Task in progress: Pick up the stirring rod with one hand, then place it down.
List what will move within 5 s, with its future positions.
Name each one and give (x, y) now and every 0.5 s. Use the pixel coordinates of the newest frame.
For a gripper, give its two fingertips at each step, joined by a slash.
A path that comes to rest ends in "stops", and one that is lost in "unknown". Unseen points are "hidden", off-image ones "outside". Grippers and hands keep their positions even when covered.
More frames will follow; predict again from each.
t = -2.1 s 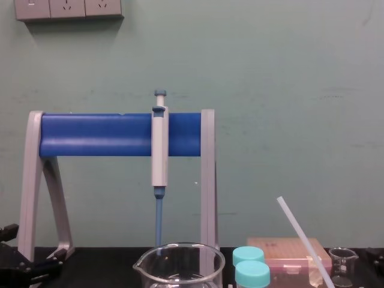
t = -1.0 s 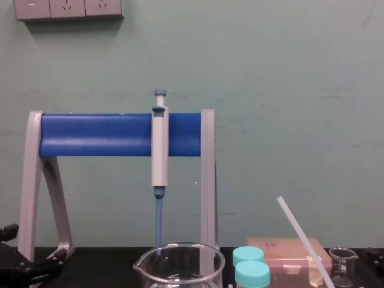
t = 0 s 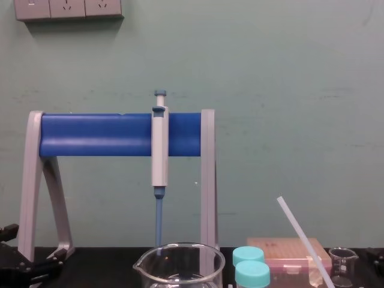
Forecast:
right black gripper: (368, 253)/(383, 230) (368, 253)/(383, 230) (364, 245)/(383, 222) (343, 208)/(383, 181) (306, 206)/(348, 177) (285, 211)/(322, 186) (276, 215)/(309, 193) (269, 219)/(301, 200) (267, 224)/(297, 206) (268, 230)/(298, 212) (268, 230)/(296, 212)

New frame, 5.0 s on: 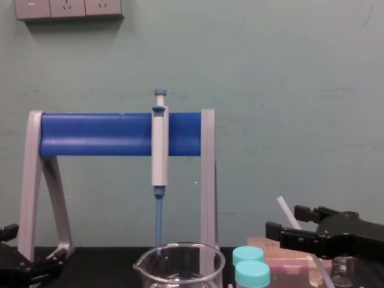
white stirring rod: (320, 267) (321, 267) (323, 266) (322, 256) (319, 241) (327, 214) (337, 185) (353, 191) (369, 197) (382, 202) (382, 202)
right black gripper: (268, 230)/(296, 212) (274, 226)/(291, 216) (281, 223)/(288, 219) (282, 212)/(287, 208) (280, 193)/(285, 190) (291, 163)/(297, 159) (304, 130)/(311, 126) (321, 134)/(329, 131) (338, 139)/(346, 135) (351, 142)/(359, 139) (351, 142)/(359, 138)

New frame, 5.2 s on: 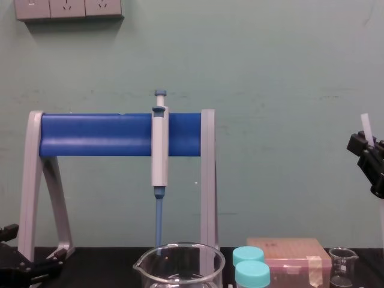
white stirring rod: (382, 202) (382, 202) (382, 202) (381, 202) (380, 202) (367, 202) (340, 208) (330, 224) (329, 240) (330, 248) (330, 250)
right black gripper: (350, 142)/(359, 138) (350, 142)/(359, 138) (350, 142)/(359, 138) (350, 142)/(359, 138) (349, 142)/(358, 138) (335, 142)/(344, 138) (309, 149)/(317, 145) (298, 167)/(305, 163) (295, 187)/(302, 183) (295, 196)/(302, 192) (295, 199)/(302, 194)

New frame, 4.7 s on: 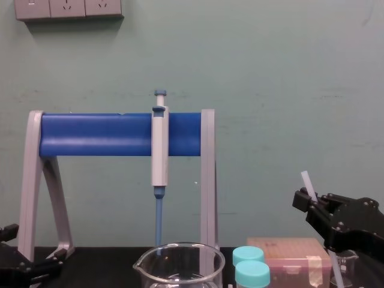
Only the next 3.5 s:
white stirring rod: (330, 250) (330, 250) (319, 255) (320, 267) stops
right black gripper: (295, 199)/(302, 194) (295, 199)/(302, 194) (283, 201)/(305, 188) (280, 202)/(314, 183) (294, 190)/(334, 173) (332, 182)/(379, 172) (336, 199)/(381, 186) (339, 216)/(383, 199)

